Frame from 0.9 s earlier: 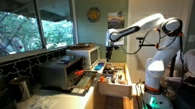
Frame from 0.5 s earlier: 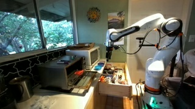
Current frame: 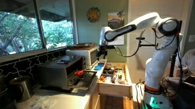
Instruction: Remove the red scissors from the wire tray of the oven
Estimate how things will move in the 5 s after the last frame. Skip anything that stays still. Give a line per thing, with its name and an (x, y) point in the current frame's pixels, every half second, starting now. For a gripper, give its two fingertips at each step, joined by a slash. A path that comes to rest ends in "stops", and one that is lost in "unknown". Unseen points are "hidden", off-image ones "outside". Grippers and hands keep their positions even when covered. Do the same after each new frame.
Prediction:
gripper: (104, 59)/(99, 60) (99, 64)/(92, 65) (98, 66)/(90, 66) (90, 68)/(82, 66) (88, 71)/(80, 69) (88, 72)/(82, 71) (86, 73)/(82, 72) (86, 73)/(81, 73) (84, 73)/(83, 73) (83, 73)/(83, 73) (84, 70)/(84, 70)

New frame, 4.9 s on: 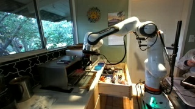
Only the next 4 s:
red scissors: (79, 71) (77, 76) (75, 82) (73, 89) (69, 95) (66, 101) (68, 104) (69, 106) (69, 106)
gripper: (84, 70)/(84, 70) (83, 75)/(82, 75) (82, 77)/(82, 77) (78, 87)/(78, 88) (73, 93)/(72, 94) (72, 100)/(72, 101) (76, 102)/(75, 103) (75, 101)/(73, 103) (69, 81)/(65, 85)

